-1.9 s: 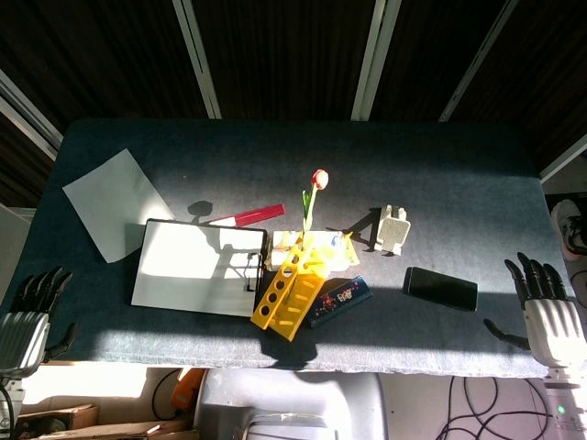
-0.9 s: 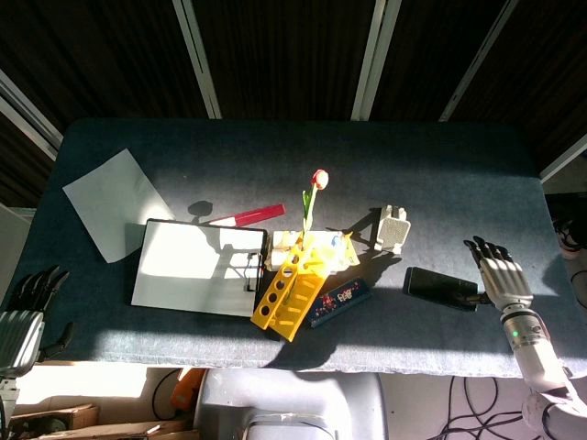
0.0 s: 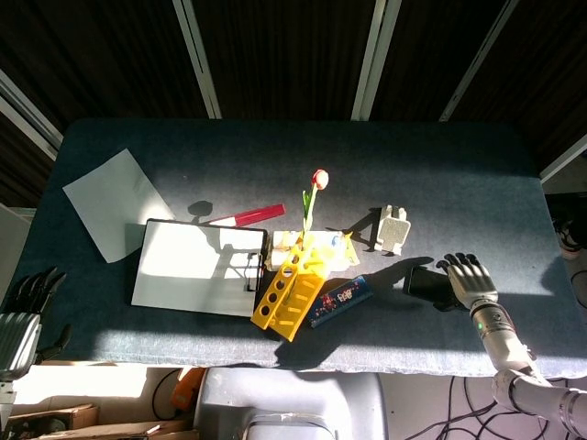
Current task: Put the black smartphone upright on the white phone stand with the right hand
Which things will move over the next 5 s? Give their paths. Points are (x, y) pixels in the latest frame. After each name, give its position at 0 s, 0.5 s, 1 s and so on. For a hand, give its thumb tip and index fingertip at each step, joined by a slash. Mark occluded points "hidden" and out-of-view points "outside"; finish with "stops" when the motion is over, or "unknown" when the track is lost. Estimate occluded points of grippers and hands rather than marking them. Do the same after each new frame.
black smartphone: (441, 289) (441, 289) (441, 289) (442, 289) (442, 289) (444, 288) (448, 281) (463, 227) (432, 205) (414, 210) (408, 215)
right robot hand: (434, 305)/(437, 265) (435, 304)/(438, 266) (436, 304)/(439, 267) (438, 305)/(441, 270) (439, 306)/(442, 271) (439, 305)/(442, 271) (442, 299)/(445, 265) (455, 243)/(444, 217) (434, 221)/(404, 209) (420, 224)/(390, 214) (415, 228)/(385, 217)

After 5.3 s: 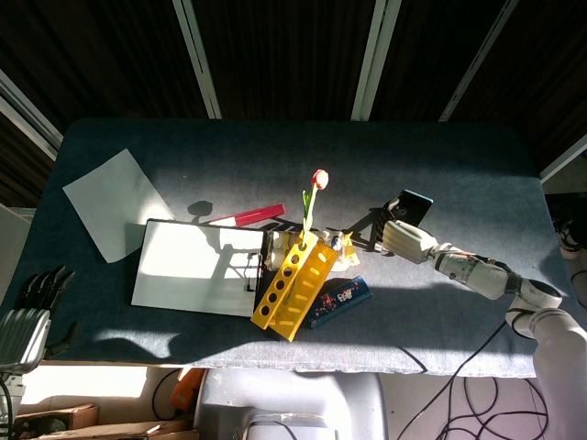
right robot hand: (413, 230)/(382, 219) (411, 233)/(380, 221) (411, 234)/(379, 223) (412, 233)/(377, 222) (413, 233)/(368, 225) (414, 232)/(366, 226) (408, 233)/(361, 220) (450, 267)/(441, 231) (500, 302)/(528, 246) (514, 307)/(545, 252) (510, 308)/(538, 254)

